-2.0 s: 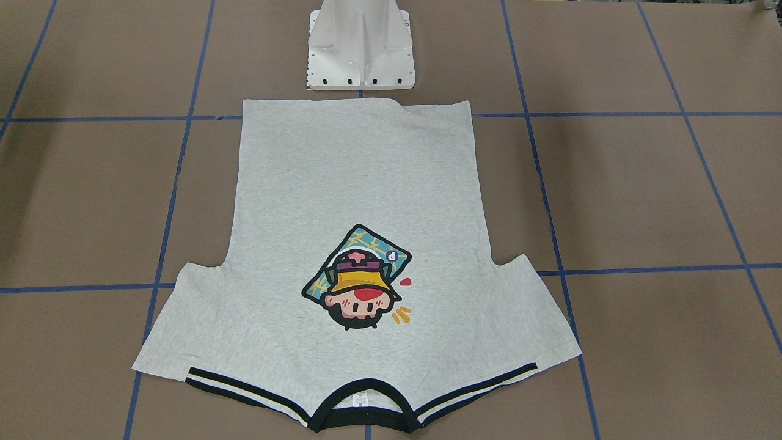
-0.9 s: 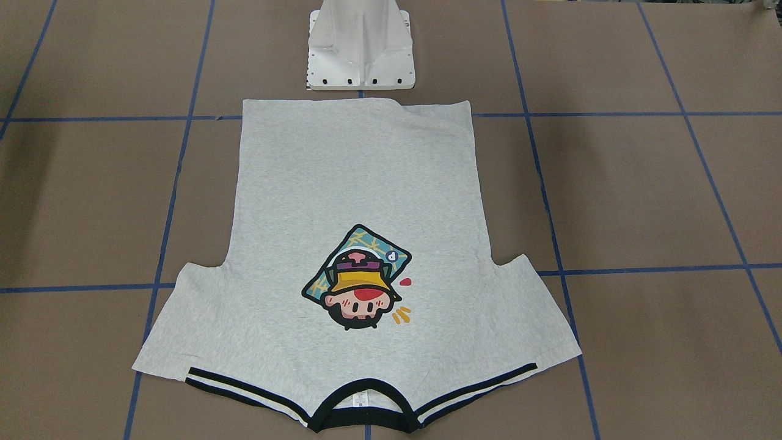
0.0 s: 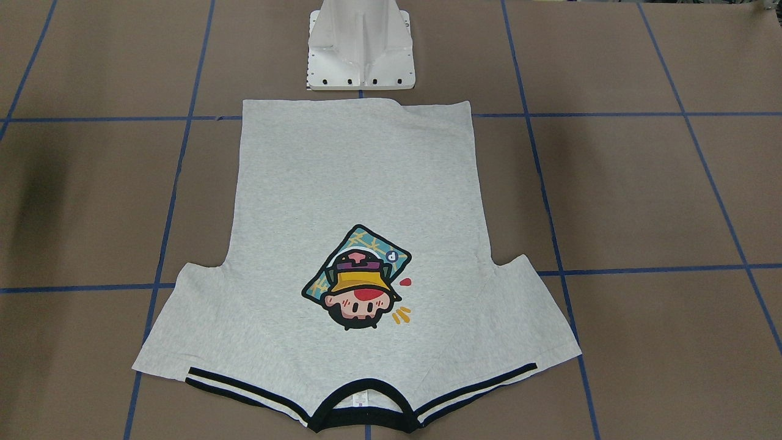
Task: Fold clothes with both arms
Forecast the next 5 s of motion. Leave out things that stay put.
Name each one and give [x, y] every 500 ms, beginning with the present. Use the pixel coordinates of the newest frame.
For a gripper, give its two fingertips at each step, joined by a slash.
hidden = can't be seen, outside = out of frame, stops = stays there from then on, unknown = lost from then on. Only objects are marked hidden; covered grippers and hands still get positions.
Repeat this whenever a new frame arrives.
robot's right gripper: outside [80, 318]/[25, 334] [151, 343]/[105, 354] [158, 357]/[116, 367] [157, 365]/[124, 373] [158, 367]/[128, 374] [159, 366]/[133, 373] [158, 367]/[138, 372] [160, 367]/[145, 371] [162, 363]/[148, 367] [162, 358]/[148, 362]

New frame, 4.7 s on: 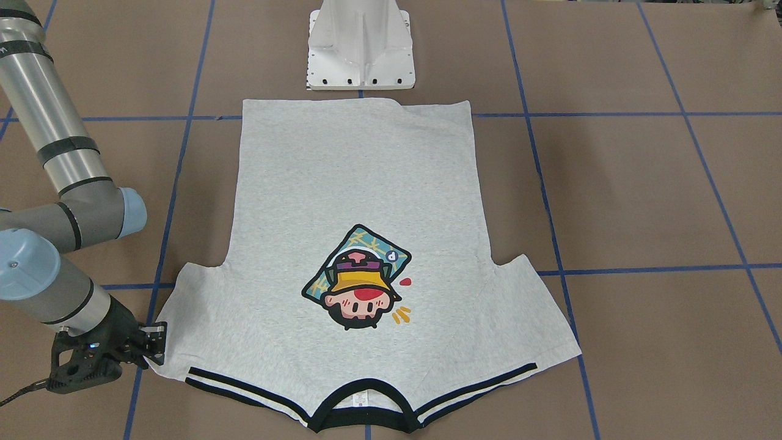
robot's left gripper: outside outside outside outside outside outside outside outside outside [744, 243]/[698, 237] [649, 292]/[607, 291]
robot's right gripper: [163, 361]/[149, 365] [160, 357]/[147, 361] [155, 358]/[154, 359] [186, 354]/[185, 355] [271, 325]/[270, 325] [296, 330]/[294, 330] [302, 344]/[301, 344] [315, 342]/[290, 344] [313, 326]/[263, 332] [252, 315]/[196, 320] [184, 300]/[126, 307]

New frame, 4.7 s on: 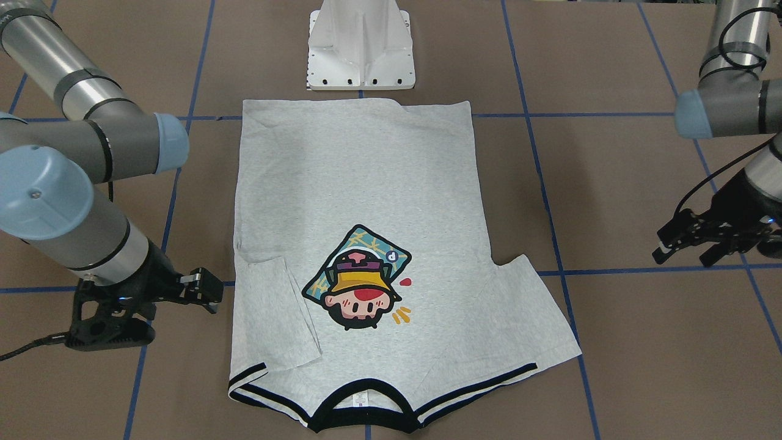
robot's left gripper: [699, 264]/[656, 260] [620, 309]/[579, 309] [607, 337]/[566, 340] [596, 345]/[559, 347] [590, 345]/[558, 346] [585, 350]/[558, 351] [579, 351]/[563, 352] [575, 352]/[567, 352] [569, 352]/[568, 352] [554, 343]/[553, 343] [492, 322]/[491, 322]
robot's right gripper: [217, 308]/[160, 315] [176, 296]/[118, 304] stops

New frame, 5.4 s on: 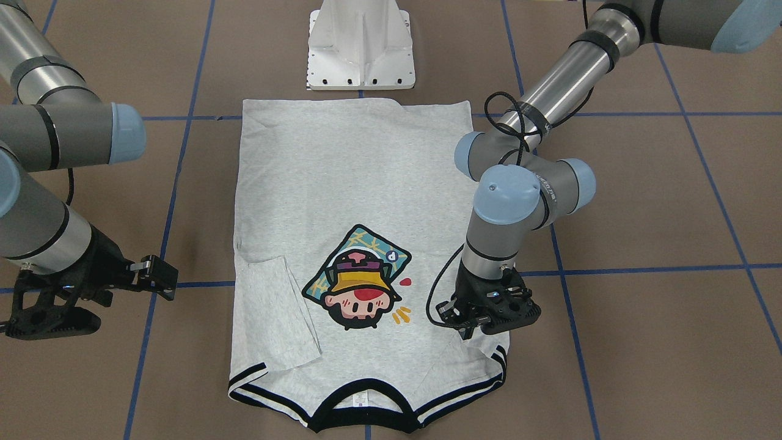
robot's left gripper: [465, 334]/[464, 334] [459, 354]/[458, 355] [457, 366]/[456, 367] [447, 365]/[446, 366] [447, 359]/[431, 364] [471, 305]/[430, 310] [463, 248]/[422, 249] [458, 232]/[419, 234] [465, 242]/[427, 244] [480, 258]/[442, 260] [488, 267]/[450, 269]

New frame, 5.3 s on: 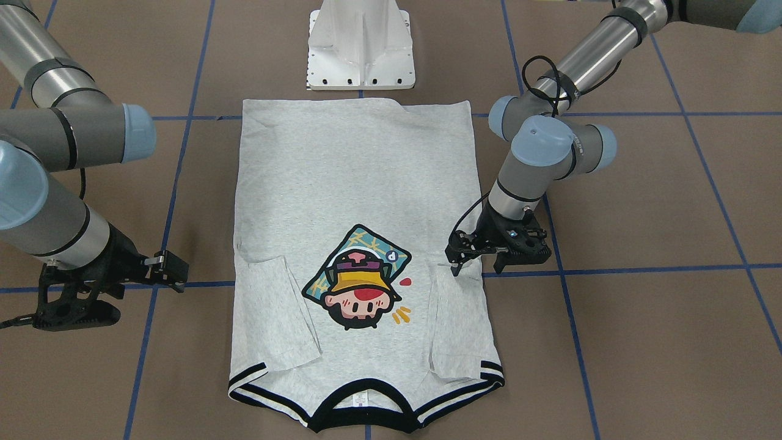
robot's left gripper: [493, 271]/[454, 272] [477, 264]/[437, 265] [460, 252]/[421, 252] [465, 254]/[426, 254] [475, 262]/[436, 263] [485, 270]/[446, 272] [490, 272]/[451, 274] [500, 256]/[460, 258] [510, 221]/[470, 222] [517, 172]/[479, 171] [504, 146]/[468, 144]
robot's right gripper: [182, 288]/[126, 294] [182, 288]/[126, 294] [181, 288]/[126, 294] [181, 288]/[126, 294] [181, 288]/[125, 294] [179, 287]/[124, 294] [179, 287]/[124, 293] [176, 278]/[121, 285] [190, 235]/[140, 241] [213, 171]/[167, 176] [260, 133]/[222, 137]

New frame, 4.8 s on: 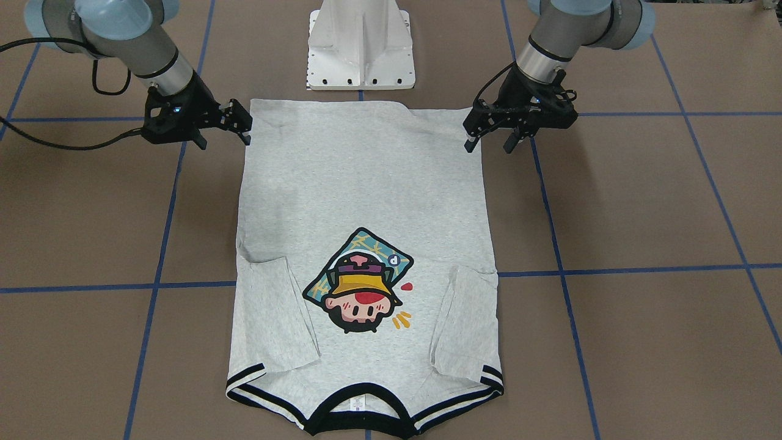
robot's left gripper: [504, 152]/[468, 151] [503, 139]/[467, 136] [500, 136]/[464, 132] [499, 136]/[463, 131] [500, 137]/[464, 132] [500, 138]/[464, 133] [500, 138]/[464, 134] [499, 137]/[463, 133] [500, 135]/[464, 132] [494, 112]/[462, 112] [498, 105]/[467, 109]
robot's right gripper: [248, 143]/[207, 148] [274, 118]/[238, 121] [278, 109]/[243, 108] [271, 109]/[241, 107] [271, 108]/[248, 107] [272, 107]/[252, 106] [270, 106]/[254, 105] [267, 105]/[256, 104] [266, 102]/[265, 102] [271, 103]/[270, 103] [278, 96]/[277, 96]

